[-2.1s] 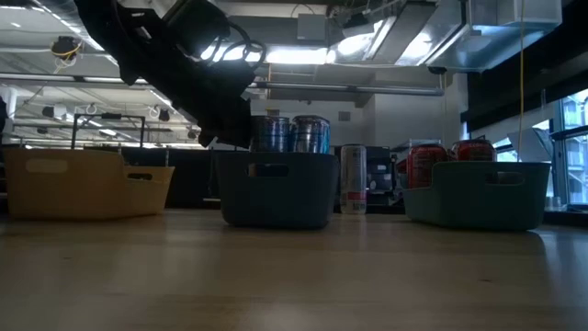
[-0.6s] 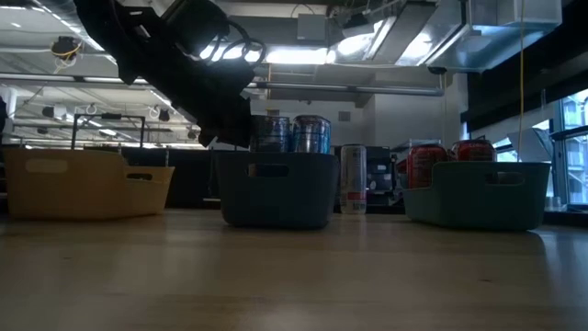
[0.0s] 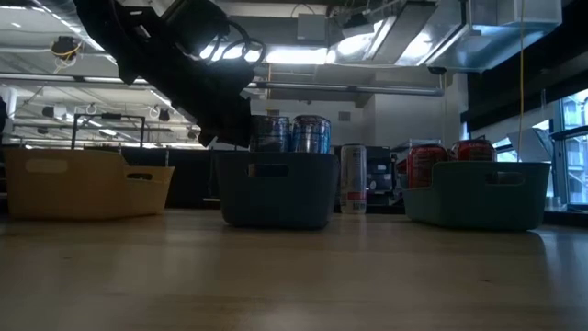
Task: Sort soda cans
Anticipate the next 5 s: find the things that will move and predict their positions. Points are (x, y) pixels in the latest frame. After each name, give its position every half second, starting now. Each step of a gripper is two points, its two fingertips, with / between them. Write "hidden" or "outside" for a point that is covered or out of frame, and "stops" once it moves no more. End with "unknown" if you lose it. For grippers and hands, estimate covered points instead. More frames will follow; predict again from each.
red Coca-Cola can: hidden hidden hidden (526, 52) (511, 78) (508, 136) (510, 168) (505, 176) (500, 178) stops
robot's left gripper: (269, 147)/(269, 147) (269, 147)/(269, 147) (269, 147)/(269, 147) (269, 147)/(269, 147) (269, 145)/(269, 145) (270, 144)/(270, 144) (270, 144)/(270, 144) (270, 144)/(270, 144) (259, 156)/(265, 151) (253, 163)/(257, 160) (247, 171)/(249, 171)
robot's right gripper: outside outside outside outside/(550, 45) (487, 32)/(483, 43) (502, 108)/(501, 115) (507, 146)/(507, 150) (505, 141)/(505, 148) (452, 68)/(456, 92) (331, 66)/(339, 91) (323, 129)/(327, 132)

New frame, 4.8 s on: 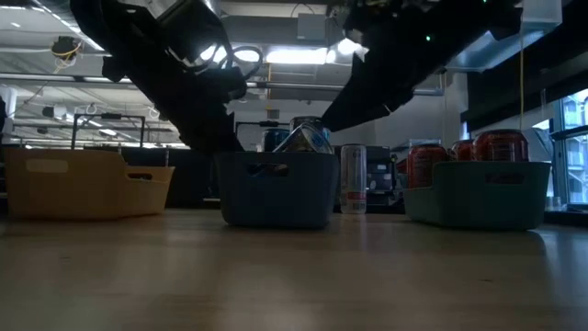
blue and silver soda can: (280, 171) (280, 171) (279, 170) (277, 164) (270, 164) (272, 165) (262, 167) stops
robot's left gripper: (247, 170)/(250, 169) (245, 173)/(248, 173) (244, 175)/(247, 175) (242, 183)/(246, 183) (242, 183)/(245, 183) (240, 166)/(243, 165) (222, 129)/(224, 125) (219, 97)/(219, 90) (238, 74)/(242, 68) (240, 70)/(243, 63) (238, 52)/(233, 34)
robot's right gripper: (321, 124)/(329, 130) (316, 119)/(316, 119) (299, 132)/(299, 132) (279, 106)/(279, 106) (267, 114)/(267, 114) (268, 119)/(268, 119) (256, 107)/(256, 107) outside (355, 27)/(355, 27) (362, 68)/(362, 68) (362, 69)/(362, 69)

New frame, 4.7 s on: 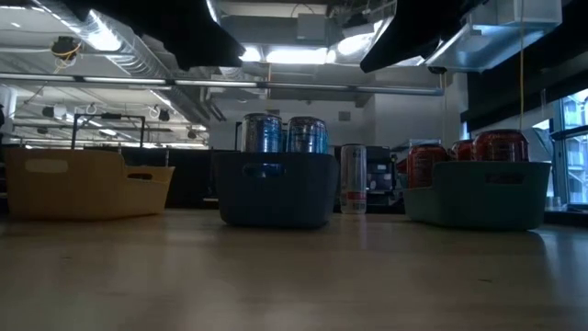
robot's left gripper: (241, 62)/(243, 53) (231, 48)/(220, 16) outside outside outside outside stops
robot's right gripper: (362, 69)/(362, 69) (361, 69)/(361, 69) (367, 89)/(367, 89) (369, 91)/(369, 91) (370, 92)/(370, 92) (366, 93)/(366, 93) (361, 87)/(361, 87) stops

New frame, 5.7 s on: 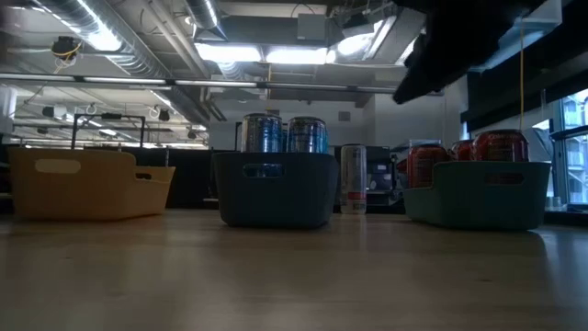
red Coca-Cola can: hidden (199, 72) (308, 131) (337, 136) (344, 143) (351, 151) (353, 155) stops
robot's left gripper: outside (199, 53)/(197, 10) (285, 103)/(297, 72) (322, 103)/(342, 73) (356, 122)/(384, 93) (351, 113)/(376, 79) (347, 117)/(376, 81) (340, 71)/(362, 19) (270, 61)/(276, 19) (259, 107)/(265, 70) (287, 150)/(300, 119)
robot's right gripper: (399, 99)/(399, 99) (404, 92)/(404, 92) (383, 125)/(383, 125) (384, 174)/(384, 174) (389, 191)/(389, 191) (396, 192)/(395, 192) (400, 185)/(391, 197) (434, 82)/(411, 118) (423, 4)/(399, 55) outside/(375, 36) outside/(357, 28)

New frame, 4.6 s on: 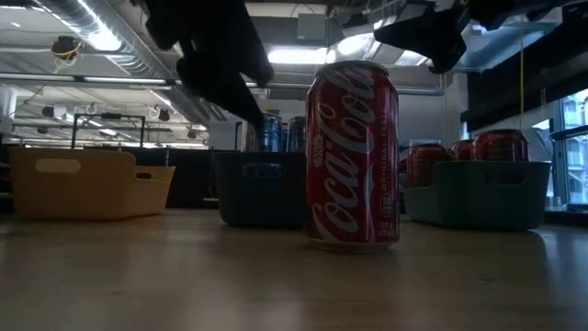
red Coca-Cola can: (353, 157) (353, 157) (354, 157) (367, 141) (381, 124) (399, 95) (434, 104) (437, 163) (442, 178) stops
robot's left gripper: (262, 115)/(270, 77) (291, 160)/(304, 134) (274, 185)/(283, 172) (268, 189)/(275, 180) (268, 189)/(276, 179) (269, 189)/(277, 178) (275, 184)/(285, 170) (274, 184)/(286, 168) (275, 184)/(288, 169) (275, 185)/(288, 170) (266, 109)/(278, 55)
robot's right gripper: outside/(375, 34) outside/(346, 41) (333, 31)/(325, 82) (341, 86)/(334, 126) (344, 90)/(338, 122) (387, 43)/(383, 68) (417, 66)/(424, 73) (415, 133)/(428, 133) (417, 152)/(433, 151) (423, 142)/(439, 139) (405, 95)/(419, 97)

